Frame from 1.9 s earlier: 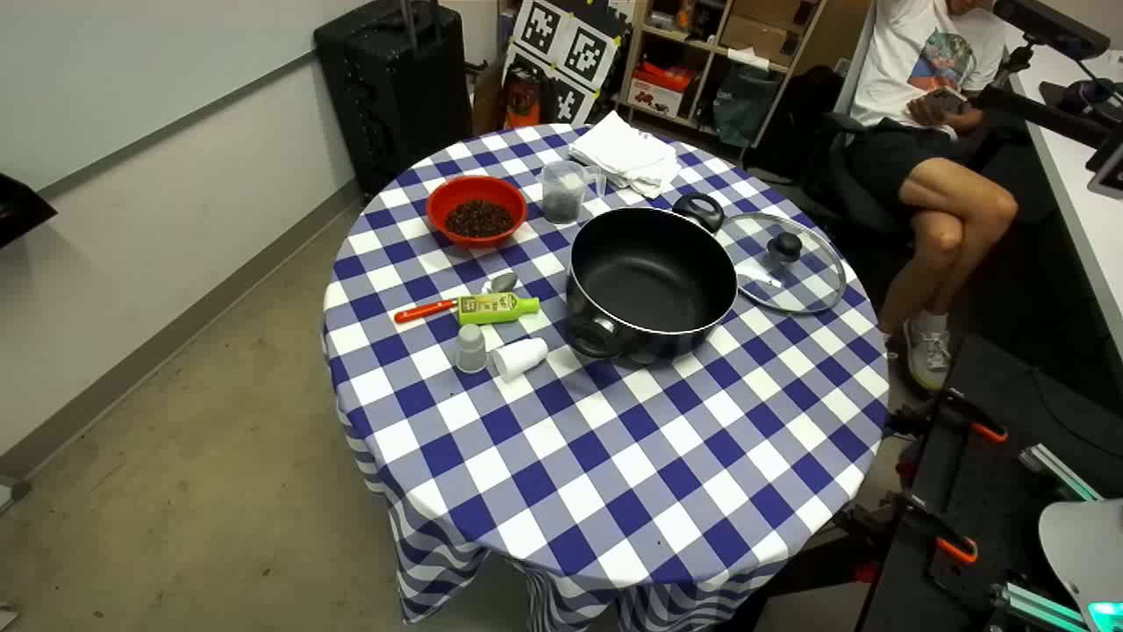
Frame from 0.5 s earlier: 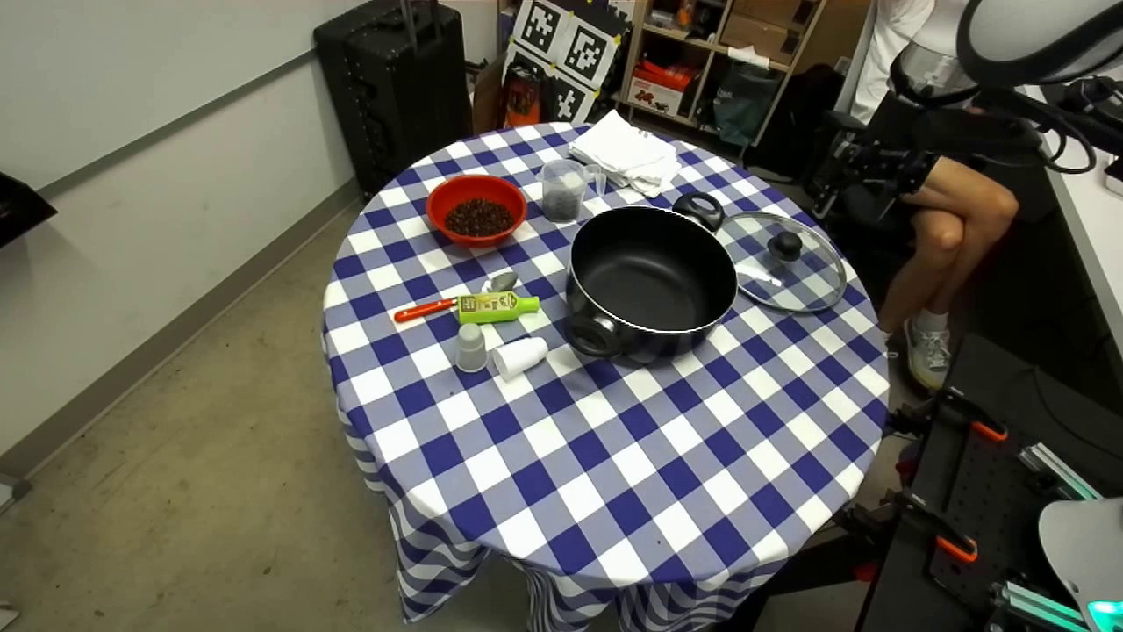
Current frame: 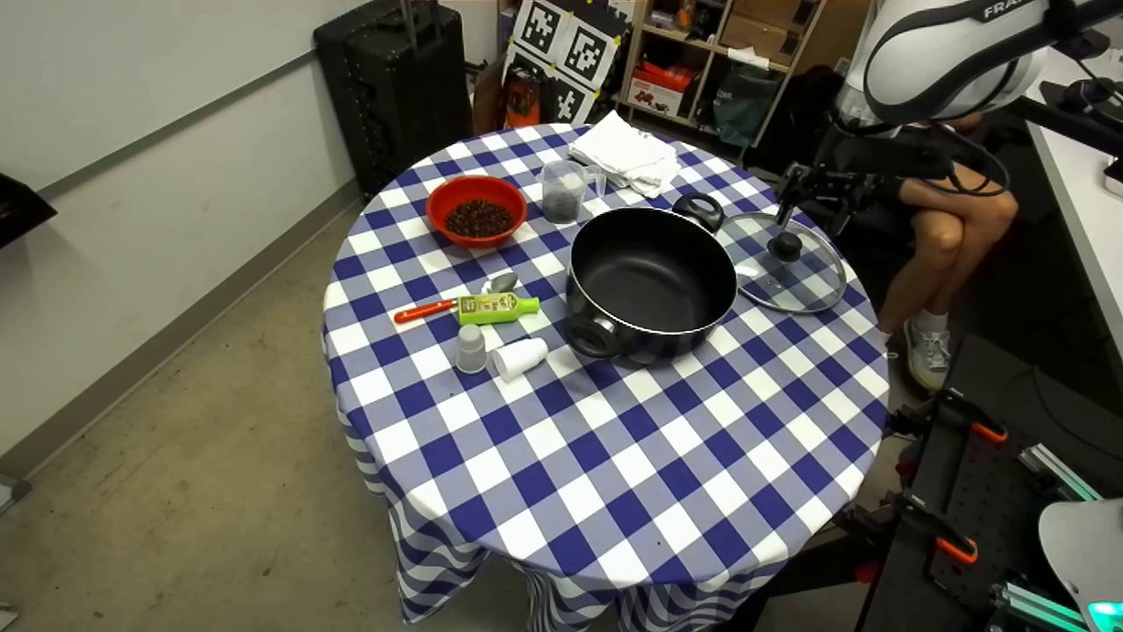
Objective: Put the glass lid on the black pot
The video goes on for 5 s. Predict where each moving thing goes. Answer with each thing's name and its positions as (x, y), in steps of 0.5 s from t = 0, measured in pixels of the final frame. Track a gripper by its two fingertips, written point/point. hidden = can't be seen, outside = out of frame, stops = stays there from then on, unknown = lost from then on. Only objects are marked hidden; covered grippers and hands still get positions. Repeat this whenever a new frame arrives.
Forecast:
glass lid with black knob: (779, 262) (779, 262) (779, 261) (780, 258) (803, 242) (827, 188) (781, 193) (709, 238) (665, 263) (656, 251) (654, 231)
gripper: (833, 231)/(782, 227) (816, 238)/(767, 233) (800, 249)/(764, 245) (797, 247)/(771, 244) (831, 229)/(803, 226) (870, 160)/(840, 160) (822, 149)/(792, 159) (735, 197)/(708, 216) (693, 225)/(669, 240) (682, 221)/(658, 232) (677, 197)/(651, 208)

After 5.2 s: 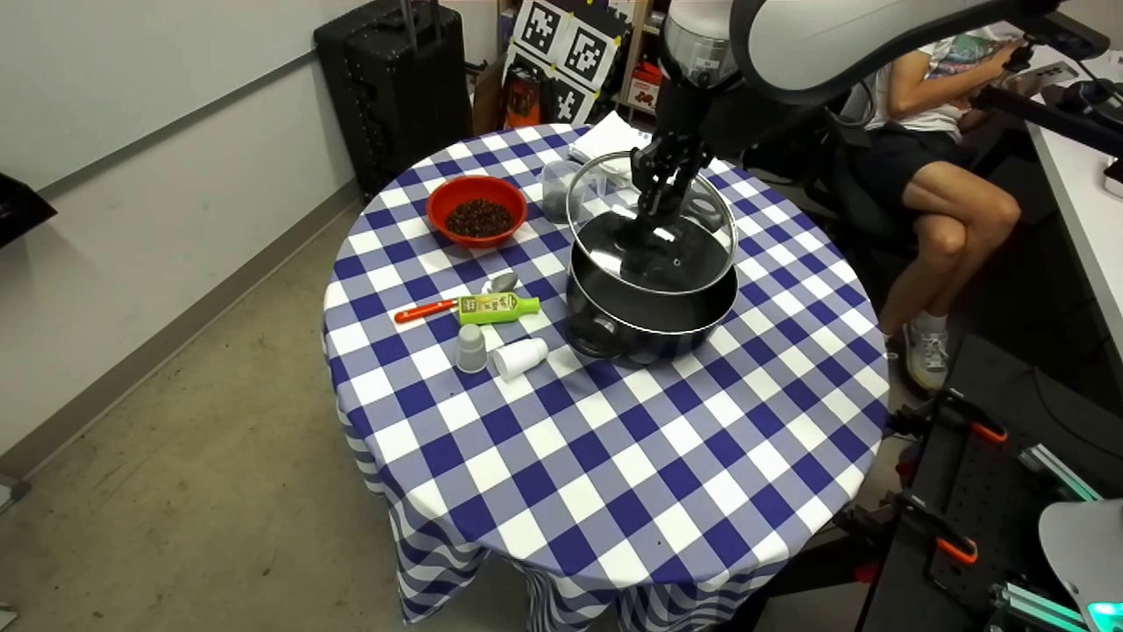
glass lid with black knob: (653, 223) (664, 248) (677, 256) (671, 258) (665, 259) (659, 260) (655, 257) (652, 254) (656, 255) stops
gripper: (676, 195)/(650, 207) (687, 220)/(662, 235) (699, 227)/(674, 243) (696, 227)/(671, 242) (688, 227)/(662, 242) (684, 232)/(659, 247) (676, 228)/(650, 242) (674, 227)/(648, 241) (680, 227)/(655, 240) (685, 232)/(660, 247) (683, 240)/(659, 254)

